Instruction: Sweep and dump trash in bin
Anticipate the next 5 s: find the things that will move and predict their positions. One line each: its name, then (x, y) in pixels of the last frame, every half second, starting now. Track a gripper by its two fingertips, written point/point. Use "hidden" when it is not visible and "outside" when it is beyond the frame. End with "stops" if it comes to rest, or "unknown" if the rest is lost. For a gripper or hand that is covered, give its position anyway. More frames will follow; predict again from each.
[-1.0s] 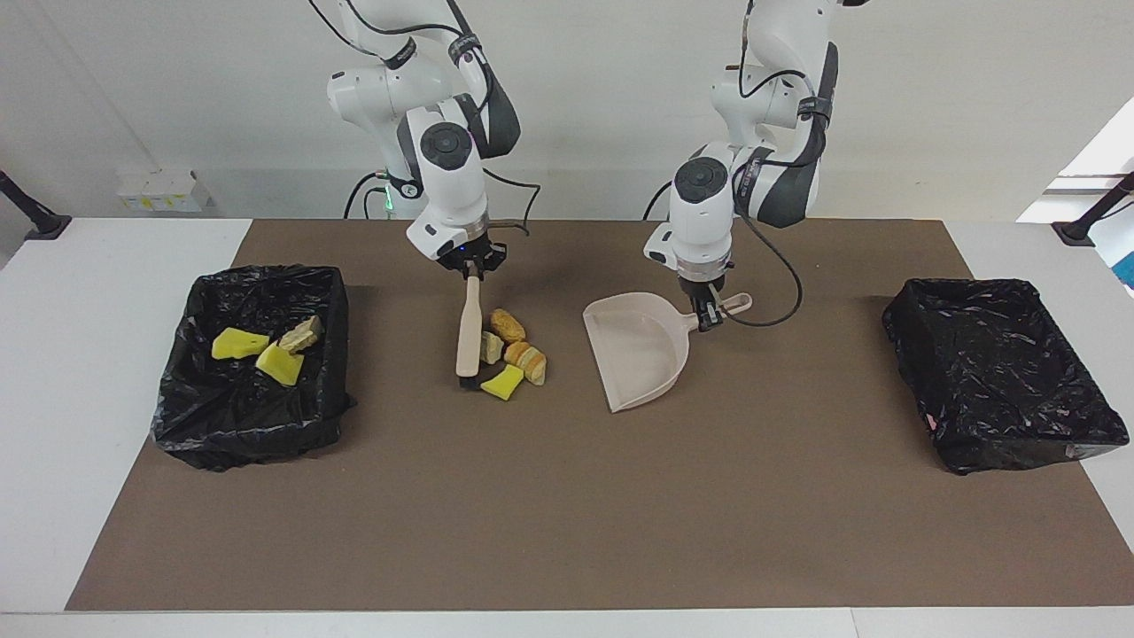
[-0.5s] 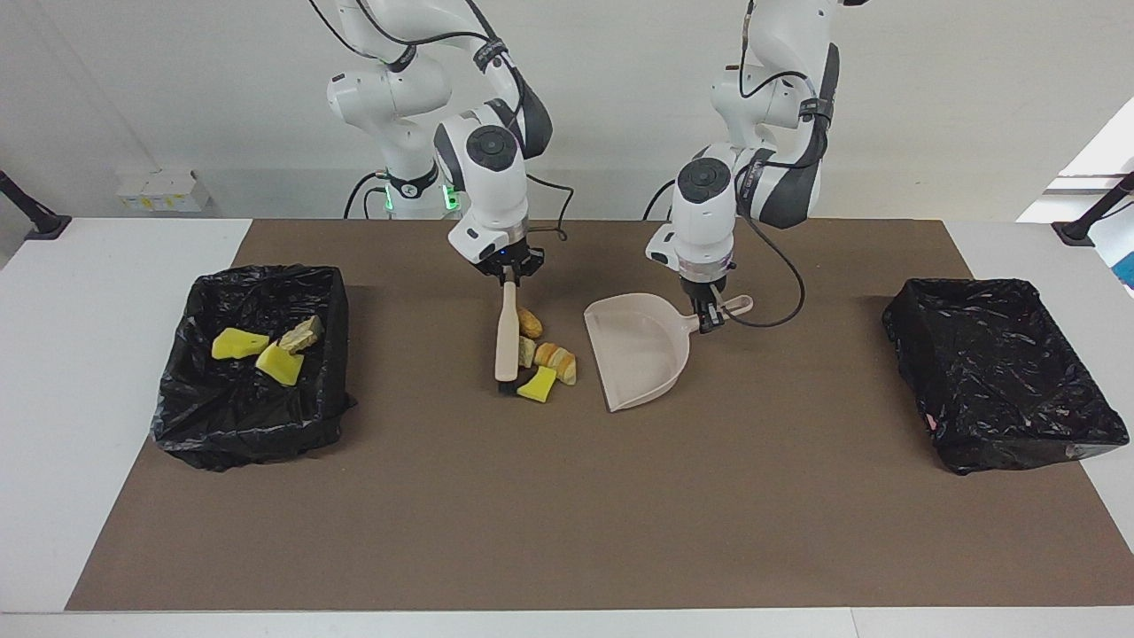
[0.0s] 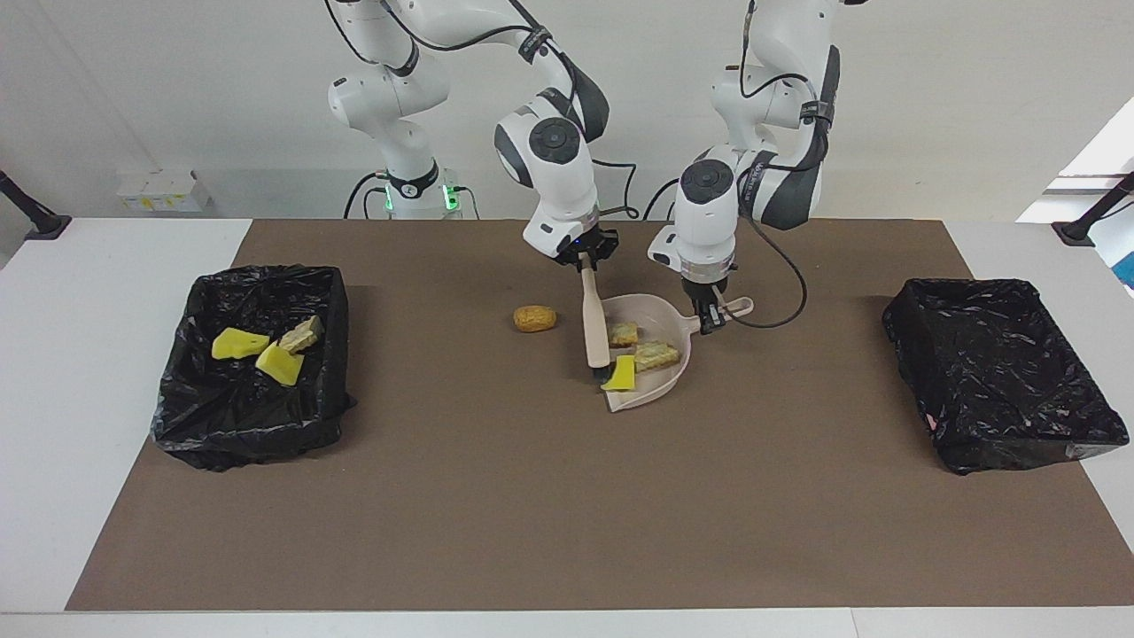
beige hand brush: (595, 321) (560, 300) (522, 287) (531, 290) (596, 296) (583, 291) (592, 276) (606, 272) (598, 271) stops
beige dustpan: (645, 347) (645, 347) (640, 340) (634, 330) (636, 326) (672, 334) (742, 340) (885, 325) (1000, 317) (1053, 323) (1080, 318)
yellow sponge wedge: (620, 374) (631, 375) (629, 368) (623, 358) (629, 353) (662, 361) (730, 370) (878, 355) (997, 348) (1026, 362) (1018, 380)
orange-brown bread roll: (535, 317) (535, 317) (535, 317) (558, 313) (616, 302) (654, 308) (721, 313) (858, 298) (964, 291) (997, 304) (981, 314)
small pale bread chunk: (622, 333) (632, 334) (630, 326) (628, 316) (643, 312) (680, 318) (747, 326) (889, 310) (1001, 298) (1040, 301) (1020, 312)
long striped bread piece: (654, 356) (660, 357) (657, 350) (650, 341) (655, 337) (692, 346) (761, 357) (910, 343) (1030, 331) (1061, 340) (1037, 353)
robot's left gripper: (700, 321)/(706, 333) (702, 321)/(708, 334) (697, 314)/(702, 326) (686, 301)/(690, 313) (689, 300)/(695, 312) (716, 309)/(720, 321) (802, 323)/(808, 337) (964, 302)/(974, 316) (1096, 282)/(1109, 295) outside outside
robot's right gripper: (581, 270)/(593, 268) (576, 242)/(588, 241) (524, 220)/(536, 224) (529, 240)/(541, 241) (589, 247)/(601, 246) (564, 244)/(576, 243) (577, 225)/(589, 224) (597, 227)/(609, 227) (572, 218)/(615, 220) (519, 216)/(569, 211) (401, 242)/(458, 228)

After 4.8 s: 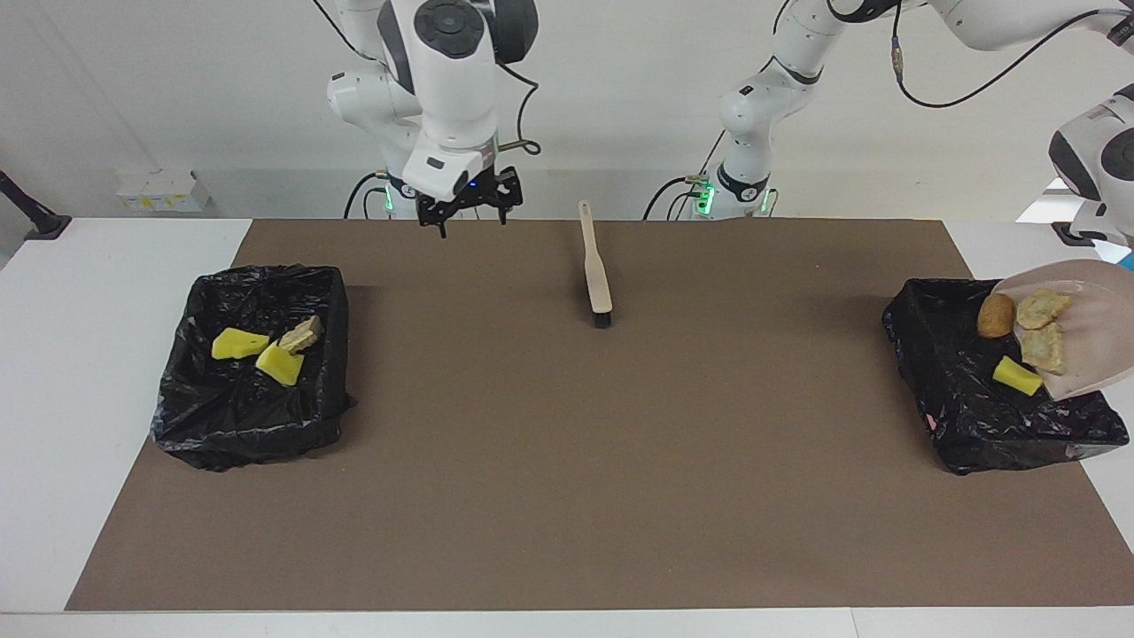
beige dustpan: (1074, 324) (1093, 307) (1043, 326) (868, 392) (742, 426) (658, 425) (632, 429) stops
orange-brown bread roll: (996, 315) (952, 310) stops
small pale bread chunk: (1040, 308) (980, 319) hidden (980, 319) stops
long striped bread piece: (1042, 346) (1028, 367) hidden (1028, 367) stops
robot's left gripper: outside outside (1132, 271)/outside (930, 335)/(946, 348) (742, 360)/(760, 365) (640, 357)/(656, 357) (611, 369)/(628, 368) (638, 376)/(688, 371) (752, 310)/(809, 313) (814, 211)/(879, 215) (845, 209)/(913, 214)
robot's right gripper: (448, 233)/(502, 221) (320, 248)/(382, 235) (253, 249)/(318, 248) (265, 251)/(328, 249) stops

